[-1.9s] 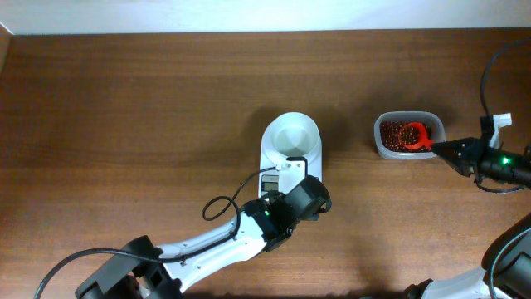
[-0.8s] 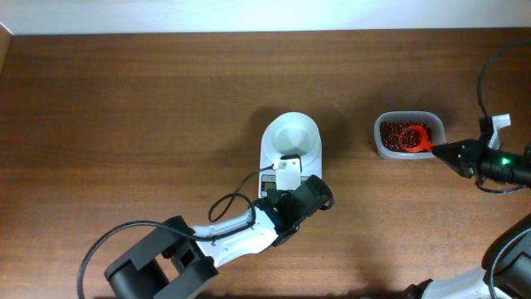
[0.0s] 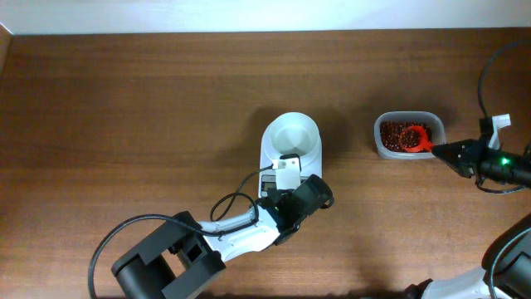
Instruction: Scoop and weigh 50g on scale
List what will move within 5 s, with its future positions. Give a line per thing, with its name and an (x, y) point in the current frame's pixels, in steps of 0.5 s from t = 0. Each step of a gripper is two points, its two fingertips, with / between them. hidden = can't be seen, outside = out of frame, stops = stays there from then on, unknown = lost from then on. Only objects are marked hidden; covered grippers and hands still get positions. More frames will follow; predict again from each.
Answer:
red measuring scoop: (420, 141) (420, 141) (419, 142) (419, 142) (418, 143) (418, 143) (418, 143) (418, 144) (417, 143) (414, 136) (393, 134)
robot's left gripper: (294, 184)/(294, 184) (293, 185)/(293, 185) (233, 192)/(274, 210) (230, 170)/(253, 207) (222, 165)/(250, 200) (222, 165)/(250, 199) (229, 164)/(256, 197) (227, 170)/(253, 205) (221, 167)/(247, 202) stops
robot's right gripper: (433, 150)/(433, 150) (433, 150)/(433, 150) (432, 151)/(432, 151) (432, 152)/(432, 152) (432, 152)/(432, 152) (432, 152)/(432, 152) (431, 152)/(431, 153) (431, 152)/(431, 153) (431, 153)/(431, 153) (430, 146)/(430, 146) (427, 141)/(427, 141)

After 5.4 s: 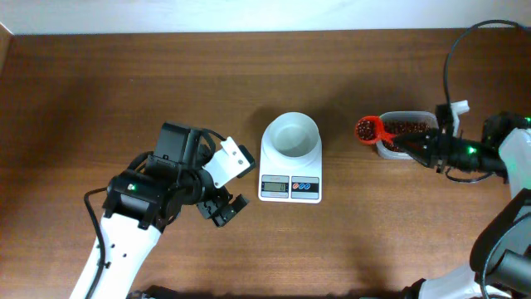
red measuring scoop: (376, 132) (356, 129) (336, 125) (316, 122) (312, 123) (309, 125) stops
robot's right gripper: (394, 141)/(394, 141) (357, 133)/(357, 133) (330, 132)/(330, 132) (333, 128)/(333, 128) (331, 128)/(331, 128) (325, 131)/(325, 131) (324, 130)/(324, 130) (325, 129)/(325, 129) (324, 128)/(324, 128) (319, 135)/(319, 134) (318, 130)/(318, 129)

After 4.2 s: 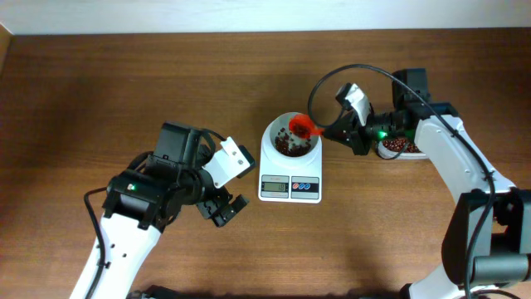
red measuring scoop: (307, 127) (306, 127) (306, 127) (305, 127) (322, 118) (366, 145) (396, 148) (407, 138) (401, 131) (394, 124) (398, 125)
robot's right gripper: (324, 133)/(324, 132) (320, 133)/(320, 132) (317, 132)/(318, 132) (319, 132)/(319, 132) (339, 113)/(339, 112) (376, 157)/(377, 157) (401, 161)/(401, 161) (408, 153)/(408, 153) (403, 142)/(404, 142) (395, 141)/(395, 141) (406, 141)/(406, 141)

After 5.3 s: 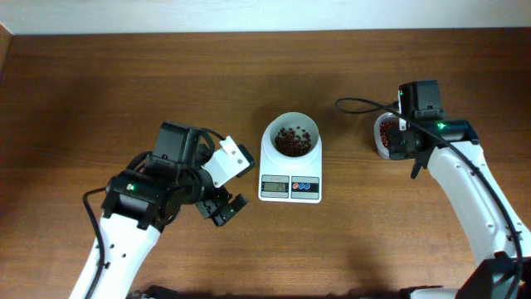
red measuring scoop: hidden hidden (417, 145) (416, 145) (416, 144) (417, 142) (422, 140) (428, 136) (380, 135) (336, 134) (318, 130)
robot's right gripper: (410, 142)/(411, 142) (414, 150)/(414, 150) (413, 150)/(413, 150) (412, 150)/(412, 151) (418, 149)/(418, 149) (423, 153)/(423, 153) (436, 151)/(436, 151) (436, 147)/(436, 147) (396, 138)/(396, 138) (348, 144)/(348, 144) (333, 138)/(333, 138)

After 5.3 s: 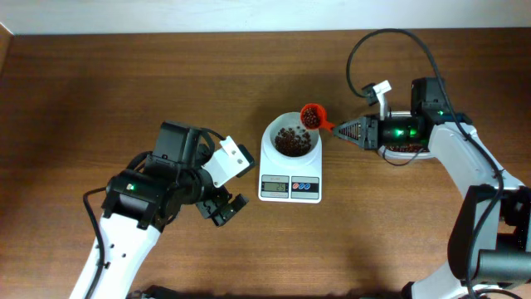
red measuring scoop: (319, 120) (308, 122) (306, 127) (304, 132) (305, 133) (305, 130) (306, 127) (304, 126) (305, 125) (323, 105) (356, 89)
robot's right gripper: (334, 130)/(334, 130) (323, 132)/(323, 132) (319, 137)/(319, 137) (320, 142)/(320, 142) (321, 142)/(321, 142) (318, 139)/(318, 139) (319, 136)/(319, 136) (318, 134)/(318, 134) (314, 137)/(314, 136) (319, 131)/(319, 131) (442, 112)/(442, 112)

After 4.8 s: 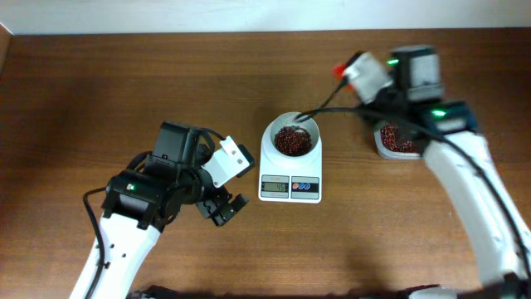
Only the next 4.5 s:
red measuring scoop: (345, 77) (372, 107) (398, 137) (408, 130) (418, 123) (359, 127) (310, 130) (305, 130) (301, 129) (302, 126)
robot's right gripper: (364, 93)/(364, 92) (426, 140)/(426, 140) (404, 145)/(404, 145) (411, 146)/(411, 146) (427, 133)/(427, 133) (344, 133)/(344, 132) (326, 136)/(326, 136) (320, 132)/(320, 132) stops

